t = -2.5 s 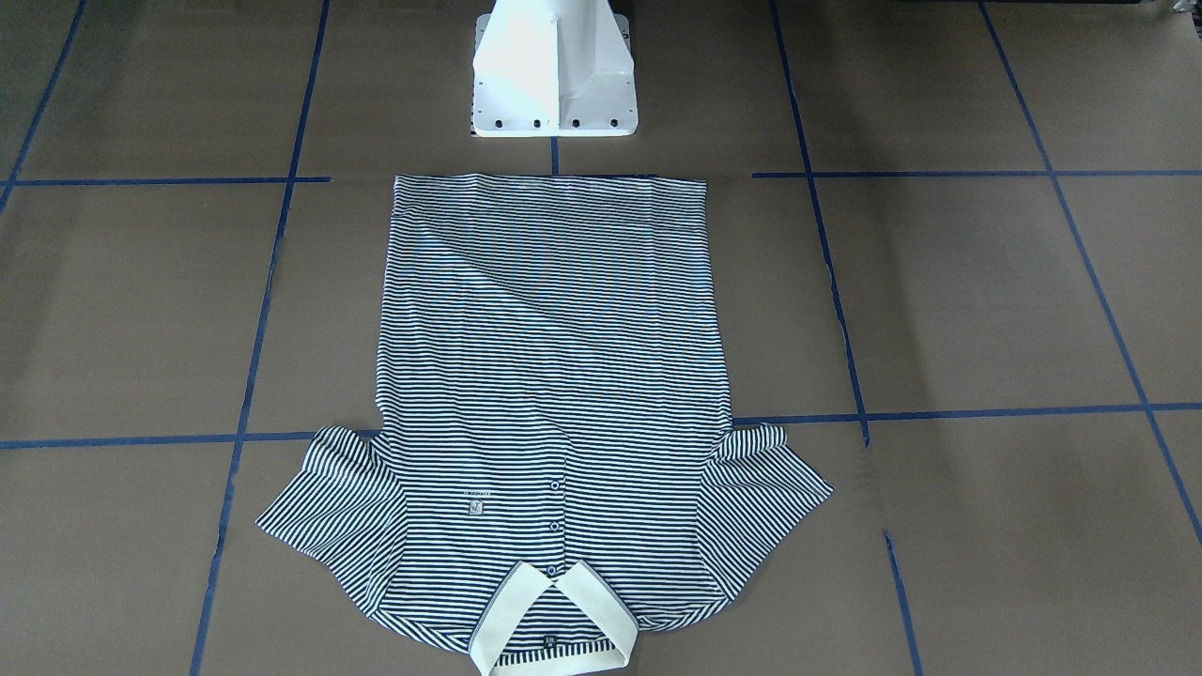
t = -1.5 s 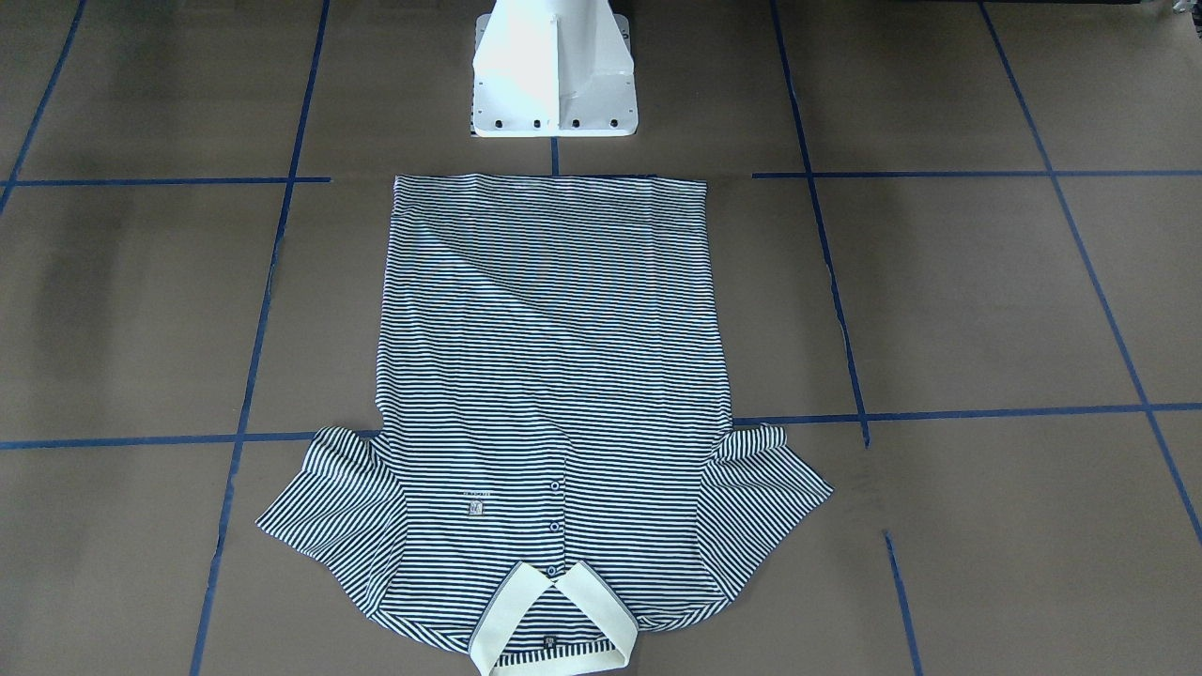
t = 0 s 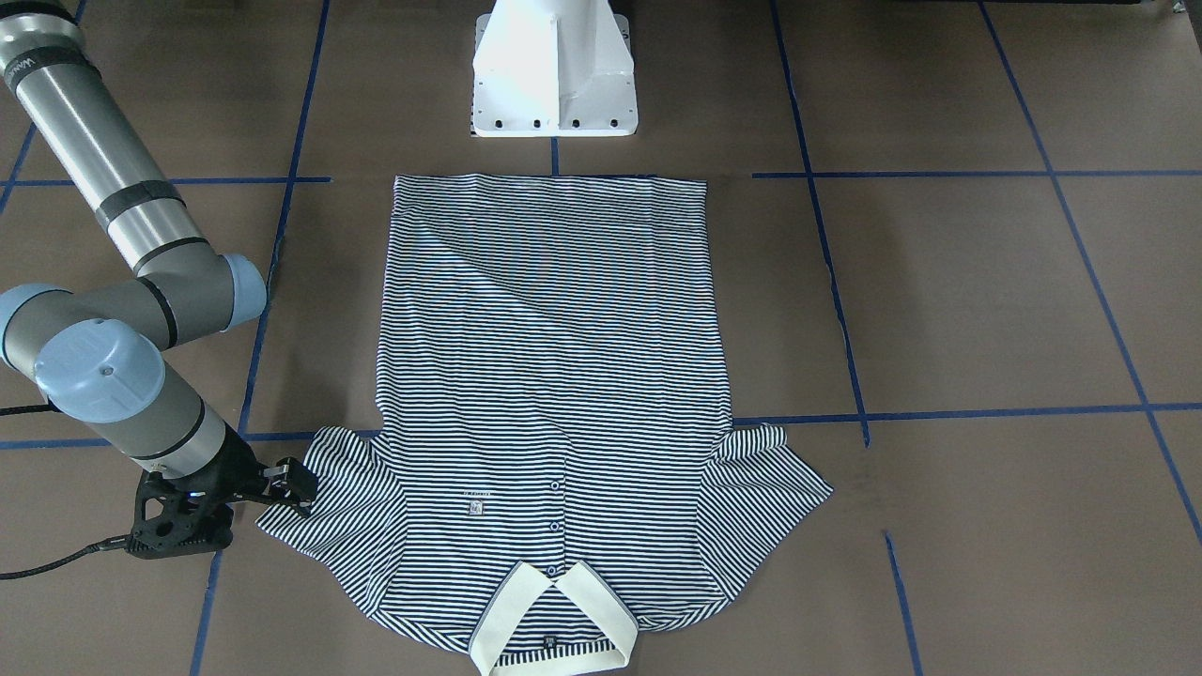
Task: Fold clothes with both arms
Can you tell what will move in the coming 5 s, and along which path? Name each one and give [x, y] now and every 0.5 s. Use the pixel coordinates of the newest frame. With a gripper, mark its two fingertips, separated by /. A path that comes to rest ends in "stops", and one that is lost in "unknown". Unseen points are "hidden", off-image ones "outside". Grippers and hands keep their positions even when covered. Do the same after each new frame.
robot's right gripper: [307, 513]/[235, 523] [302, 516]/[246, 523] [301, 521]/[269, 526] [308, 519]/[308, 519] [312, 511]/[296, 514] [303, 510]/[232, 525] [294, 518]/[231, 529] [285, 523]/[248, 530] [269, 527]/[268, 528] [304, 500]/[303, 501] [391, 475]/[390, 476]

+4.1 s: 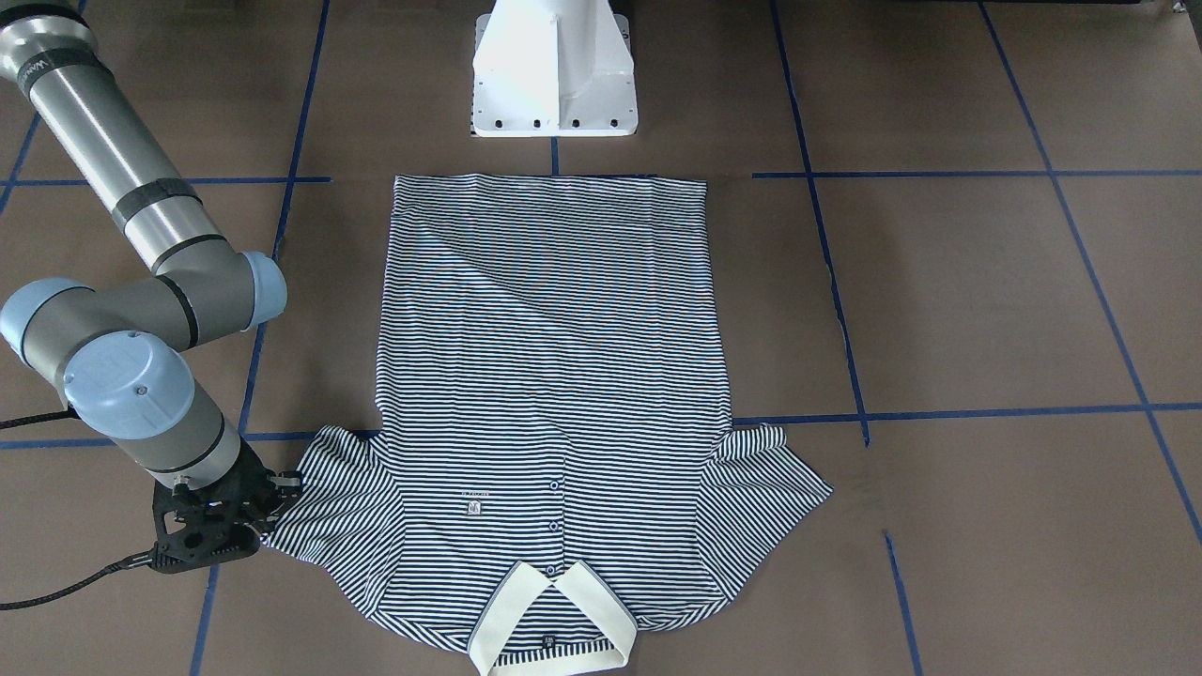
robot's left gripper: outside outside outside outside outside/[1179, 408] [1075, 462]/[993, 444] [891, 457]/[824, 463] [844, 470]/[783, 484] [833, 470]/[776, 484] [842, 477]/[786, 490] [844, 481]/[790, 493]
robot's right gripper: [271, 527]/[270, 527] [318, 489]/[316, 490] [417, 485]/[416, 485] [477, 529]/[475, 529] [500, 523]/[459, 533] [458, 430]/[378, 442] [384, 358]/[305, 363] [370, 360]/[290, 363] stops

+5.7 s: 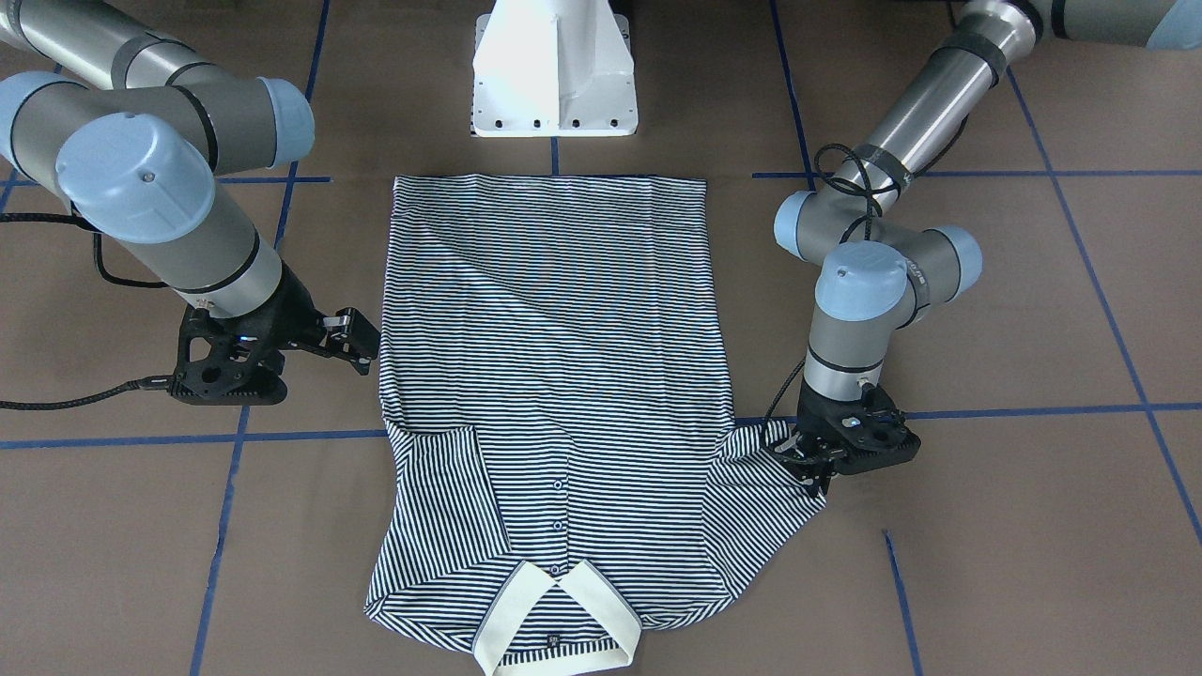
robot's left gripper: [820, 491]/[806, 495] [798, 493]/[797, 493] [765, 480]/[763, 480] [696, 500]/[695, 501] [664, 518]/[661, 519] [666, 496]/[603, 507] [717, 393]/[645, 395] [779, 315]/[706, 308] [777, 304]/[704, 295] stops
robot's right gripper: [365, 368]/[286, 369] [364, 369]/[285, 370] [360, 374]/[282, 374] [360, 374]/[281, 374] [359, 374]/[281, 374] [359, 375]/[281, 375] [382, 336]/[313, 335] [416, 244]/[356, 241] [435, 207]/[378, 202] [431, 198]/[376, 192] [423, 198]/[386, 194]

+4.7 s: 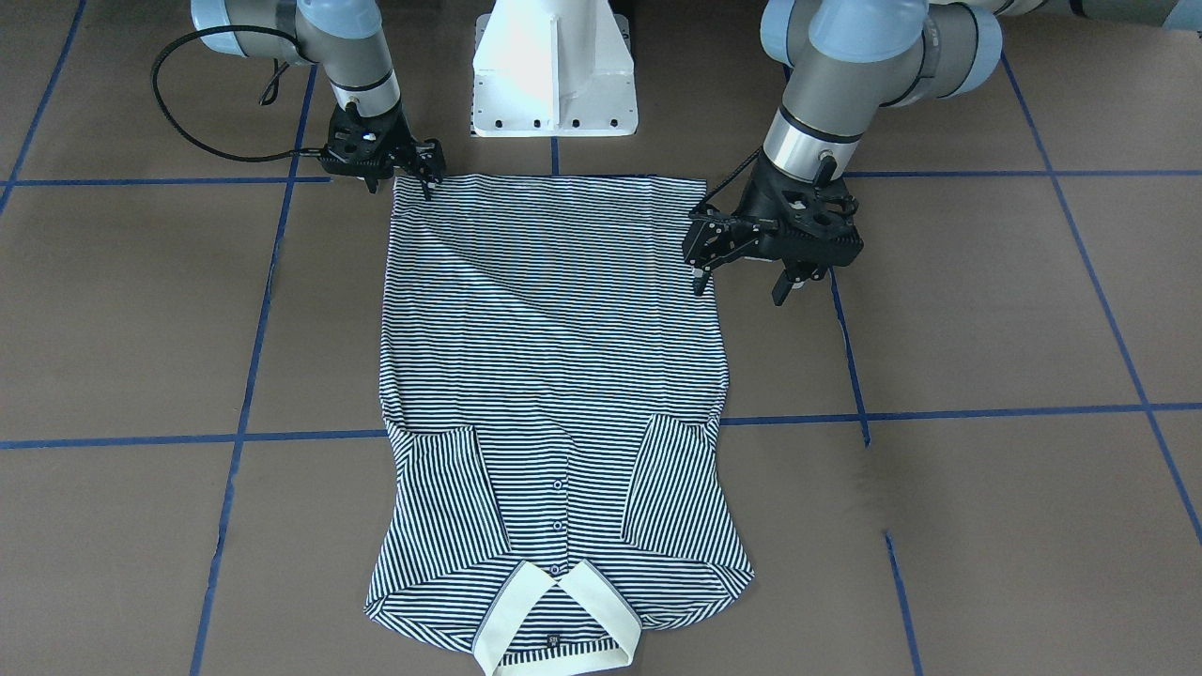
striped polo shirt: [556, 421] [556, 421] [556, 421] [556, 420] [556, 420] [556, 419] [556, 419] [556, 419] [557, 416] [557, 406] [555, 388]
robot's left gripper: [772, 303]/[699, 293] [772, 303]/[699, 293] [773, 303]/[701, 294] [748, 231]/[689, 238] [721, 173]/[674, 190] [720, 171]/[675, 189] [721, 178]/[679, 195] [713, 184]/[684, 196] [701, 188]/[691, 192] [693, 187]/[691, 187] [685, 127]/[684, 128]
robot's right gripper: [429, 198]/[380, 192] [411, 198]/[398, 196] [405, 194]/[405, 194] [413, 174]/[412, 174] [416, 170]/[415, 170] [418, 169]/[417, 169] [417, 170]/[416, 170] [416, 171]/[416, 171] [415, 171]/[414, 171] [416, 164]/[415, 164] [406, 104]/[405, 104]

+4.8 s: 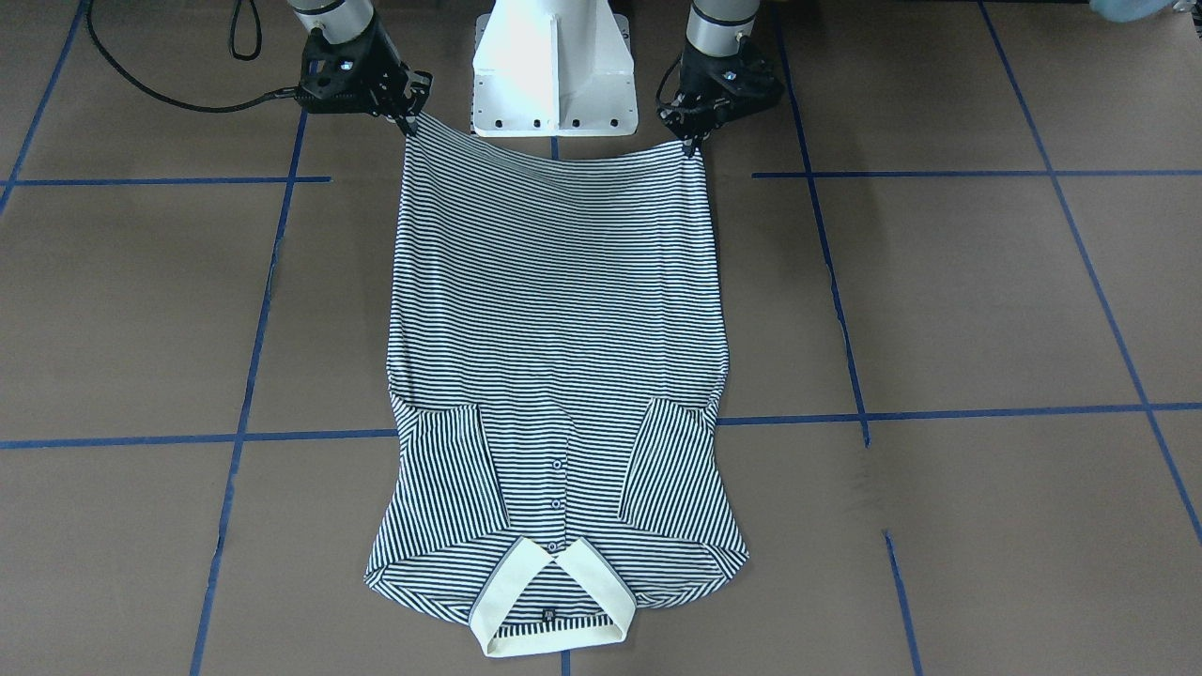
striped polo shirt: [556, 392] [552, 379] [548, 366] [545, 354] [547, 368] [550, 382] [552, 394] stops
robot's left gripper: [689, 154]/[688, 155] [670, 68]/[669, 68] [680, 82]/[678, 82] [705, 184]/[703, 184] [738, 298]/[736, 299] [747, 392]/[746, 392] [748, 421]/[746, 422] [734, 422]/[732, 423] [742, 414]/[708, 426] [757, 403]/[696, 422] [746, 394]/[683, 411]
robot's right gripper: [413, 132]/[413, 132] [389, 55]/[388, 55] [392, 108]/[392, 108] [366, 241]/[365, 241] [355, 344]/[354, 344] [358, 435]/[357, 435] [363, 465]/[362, 465] [366, 466]/[365, 466] [381, 463]/[341, 470] [393, 402]/[322, 416] [401, 316]/[338, 326]

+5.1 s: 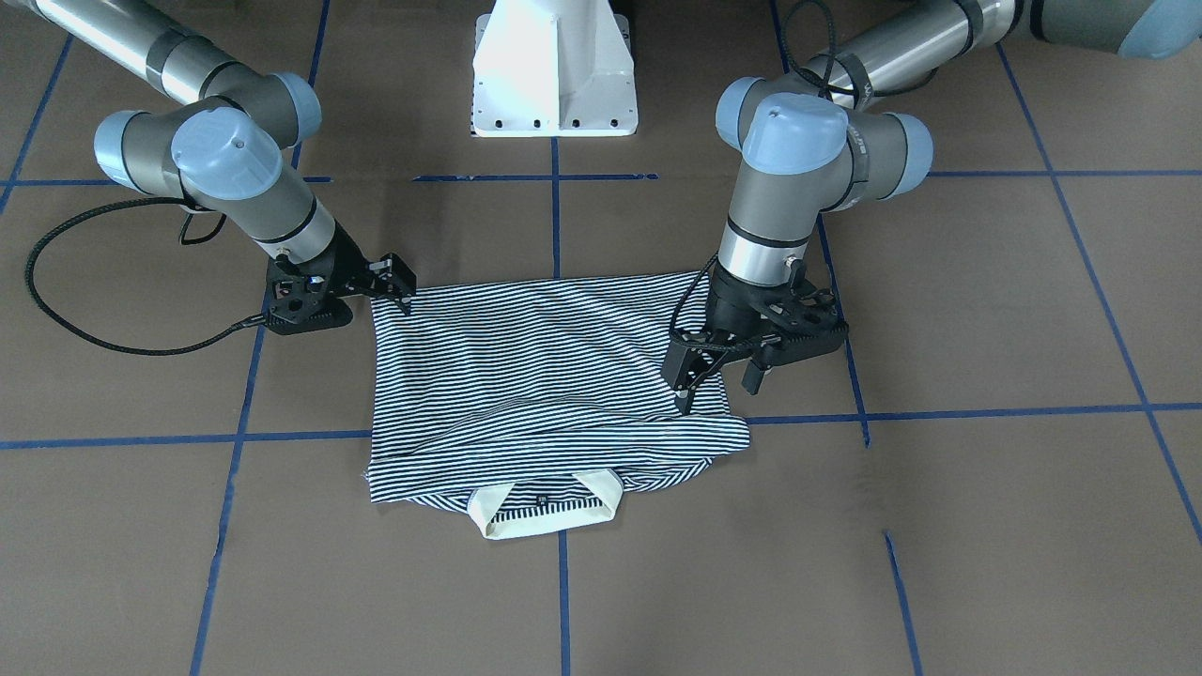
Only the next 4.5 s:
striped polo shirt: [552, 394] [552, 394] [552, 394] [552, 394] [552, 394] [552, 394] [552, 394] [508, 345] [455, 285] [436, 261]
robot's left gripper: [745, 393]/[683, 410] [748, 393]/[685, 410] [752, 394]/[690, 412] [753, 395]/[691, 413] [753, 395]/[691, 413] [753, 395]/[691, 413] [753, 395]/[691, 413] [751, 394]/[688, 411] [746, 390]/[683, 407] [716, 361]/[653, 374]
robot's right gripper: [408, 311]/[347, 320] [403, 319]/[358, 326] [389, 321]/[383, 322] [401, 317]/[371, 322] [415, 309]/[354, 319] [419, 305]/[366, 314] [400, 309]/[394, 310] [371, 269]/[369, 270] [341, 164]/[339, 164] [335, 116]/[311, 118]

